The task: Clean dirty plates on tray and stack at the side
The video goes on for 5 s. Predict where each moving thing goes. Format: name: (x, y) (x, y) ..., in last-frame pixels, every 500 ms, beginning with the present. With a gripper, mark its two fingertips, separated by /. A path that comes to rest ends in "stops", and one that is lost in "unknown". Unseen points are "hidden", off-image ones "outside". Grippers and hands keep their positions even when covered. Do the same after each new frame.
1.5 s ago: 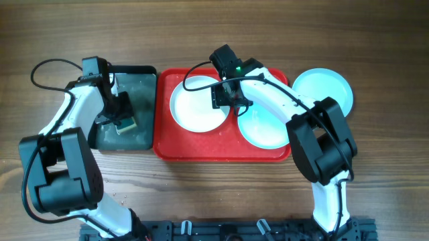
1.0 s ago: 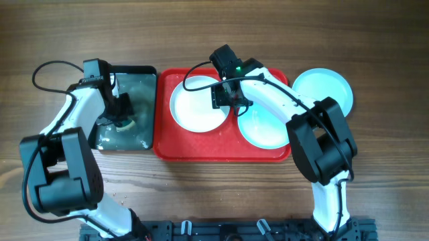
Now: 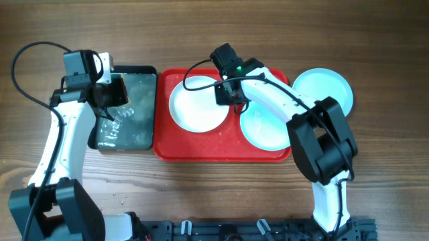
green and yellow sponge: (119, 90) (125, 85) (130, 80) (143, 86) (158, 94) (172, 103) (172, 108) (171, 113) (171, 116) (174, 118) (192, 119)
white plate: (199, 104) (198, 103) (197, 103) (195, 104) (193, 106) (190, 108) (189, 109) (188, 111) stops
robot's left gripper: (119, 91)/(119, 91) (124, 93)/(124, 93) (133, 81)/(133, 81) (145, 82)/(145, 82) (174, 86)/(175, 86) (175, 98)/(175, 98) (176, 106)/(176, 106) (174, 109)/(174, 109) (171, 111)/(171, 111) (173, 113)/(173, 113) (198, 115)/(198, 115)
robot's right gripper: (227, 98)/(228, 98) (228, 99)/(228, 99) (226, 98)/(227, 98) (228, 98)/(228, 98) (219, 104)/(219, 104) (219, 104)/(219, 104) (219, 104)/(219, 104) (215, 108)/(215, 108) (214, 109)/(219, 108) (215, 111)/(215, 111) (215, 111)/(216, 111)

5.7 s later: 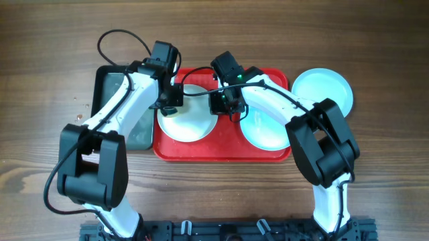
green and yellow sponge: (170, 108) (173, 118) (157, 108) (142, 98) (131, 95) (127, 102) (123, 109) (119, 114) (114, 116) (109, 118) (109, 118)
white plate: (188, 113) (188, 113) (188, 113) (189, 114) (189, 109) (188, 98) (188, 87) (176, 72) (149, 65) (123, 59) (99, 40)
robot's left gripper: (171, 102)/(171, 102) (174, 111)/(174, 111) (193, 109)/(193, 109) (191, 103)/(191, 103) (104, 99)/(104, 99) (115, 105)/(115, 105) (122, 104)/(122, 104) (116, 107)/(116, 107) (110, 109)/(111, 109) (104, 111)/(104, 110) (104, 111)/(104, 111)
robot's right gripper: (215, 111)/(215, 111) (215, 111)/(215, 111) (216, 111)/(217, 111) (208, 111)/(220, 111) (209, 112)/(223, 111) (217, 110)/(221, 110) (224, 100)/(224, 100) (207, 72)/(207, 72) (184, 62)/(184, 62) (156, 50)/(156, 49) (125, 29)/(125, 29)

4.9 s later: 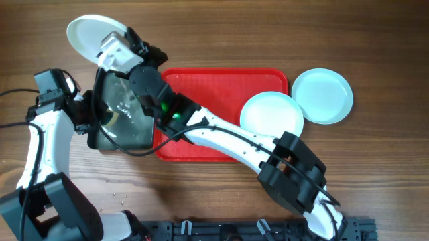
white plate: (99, 40) (98, 38) (104, 39) (159, 67) (210, 78) (261, 86) (312, 94) (322, 94) stops
light blue plate: (271, 121) (271, 121) (271, 121) (271, 121) (271, 121) (271, 121) (271, 121) (269, 121) (249, 118) (199, 117) (200, 118)
robot's right gripper: (129, 30)/(129, 29) (124, 29)/(124, 29) (134, 28)/(134, 27) (185, 61)/(185, 61) (342, 72)/(342, 72) (358, 100)/(359, 101) (326, 105)/(344, 114) (296, 128)/(303, 130) (276, 120)/(276, 120) (225, 122)/(232, 124) (229, 110)/(235, 110)

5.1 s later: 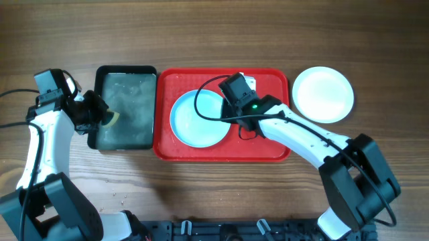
green and yellow sponge: (110, 118) (115, 112) (132, 95) (179, 98) (193, 101) (193, 104) (191, 108) stops
light blue plate: (200, 118) (205, 113) (209, 107) (209, 107) (209, 107) (210, 108) (210, 111) stops
robot's left gripper: (104, 111)/(105, 111) (107, 109)/(107, 109) (135, 99)/(135, 99) (186, 91)/(186, 91) (195, 97)/(195, 97) (195, 97)/(195, 97) (192, 103)/(192, 103) (191, 103)/(192, 103) (191, 105)/(191, 105) stops
robot's right gripper: (229, 110)/(235, 111) (240, 108)/(240, 108) (235, 101)/(251, 101) (234, 108)/(244, 109) (236, 110)/(240, 110) (238, 109)/(238, 109) (235, 110)/(240, 110) (239, 108)/(240, 108) (239, 111)/(239, 111) stops

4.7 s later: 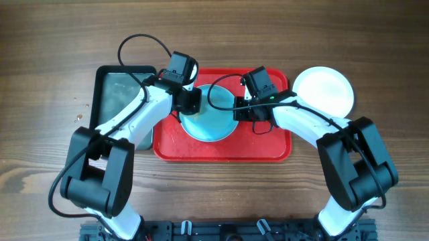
green and yellow sponge: (191, 108) (192, 112) (204, 114) (192, 109) (193, 116) (193, 100) (172, 89) (138, 97) (125, 100) (125, 100) hidden
light blue plate: (209, 113) (209, 113) (210, 113) (210, 114) (211, 117) (211, 118) (210, 117) (210, 117) (211, 110) (177, 99) (137, 86)
robot's left gripper: (192, 102)/(192, 102) (194, 107)/(194, 107) (209, 113)/(209, 113) (190, 94)/(190, 94) (195, 112)/(195, 112) (219, 124)/(219, 124) (125, 87)/(125, 87) (120, 99)/(136, 98) (71, 48)/(112, 42) stops
robot's right gripper: (237, 112)/(237, 112) (237, 112)/(237, 112) (238, 112)/(238, 112) (237, 111)/(237, 112) (237, 111)/(237, 111) (237, 111)/(238, 111) (237, 111)/(237, 111) (234, 111)/(239, 111) (237, 111)/(237, 111) (219, 85)/(220, 85) (163, 74)/(163, 73)

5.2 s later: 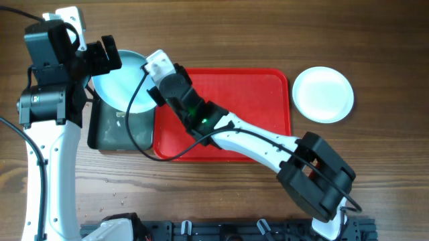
white plate: (322, 94) (322, 94) (322, 94) (322, 94) (322, 94) (322, 94) (322, 94) (322, 94) (322, 96) (319, 102) (320, 107)
light blue plate: (126, 81) (115, 83) (113, 85) (129, 87) (200, 73) (307, 85) (324, 94) (324, 94) (323, 95) (319, 101) (320, 106)
robot's right gripper: (154, 64)/(154, 64) (127, 68)/(127, 68) (121, 65)/(121, 65) (151, 71)/(151, 71) (224, 65)/(224, 65) (355, 93)/(355, 93) (346, 90)/(365, 105) (270, 102)/(291, 102) (307, 102)/(307, 102) (305, 125)/(305, 125) (287, 82)/(318, 84)

